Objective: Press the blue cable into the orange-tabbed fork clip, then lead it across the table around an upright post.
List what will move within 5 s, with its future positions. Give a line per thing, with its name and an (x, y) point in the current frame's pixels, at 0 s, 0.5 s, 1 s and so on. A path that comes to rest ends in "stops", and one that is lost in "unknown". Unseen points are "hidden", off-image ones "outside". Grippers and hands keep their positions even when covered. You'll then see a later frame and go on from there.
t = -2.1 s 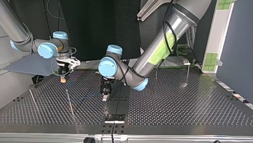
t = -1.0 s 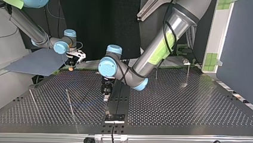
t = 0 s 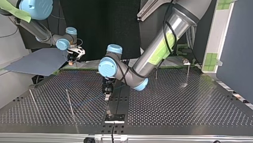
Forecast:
blue cable: (107, 97) (107, 93) (107, 91) (108, 89) (108, 87) stops
robot's left gripper: (106, 97) (106, 96) (107, 96) (110, 92) (110, 90) (104, 85) (91, 92) (91, 94) (96, 92) (93, 92) (85, 92)
robot's right gripper: (72, 62) (69, 59) (67, 57) stops

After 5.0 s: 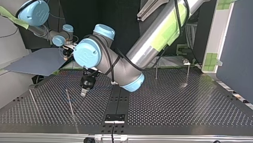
robot's left gripper: (85, 92) (85, 91) (85, 91) (89, 91) (90, 92) (92, 92) (98, 87) (105, 79) (110, 71) (116, 63) (122, 54)

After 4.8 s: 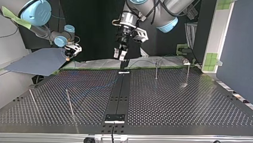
robot's left gripper: (119, 58) (126, 48) (131, 39) (137, 34) (136, 40) (141, 40) stops

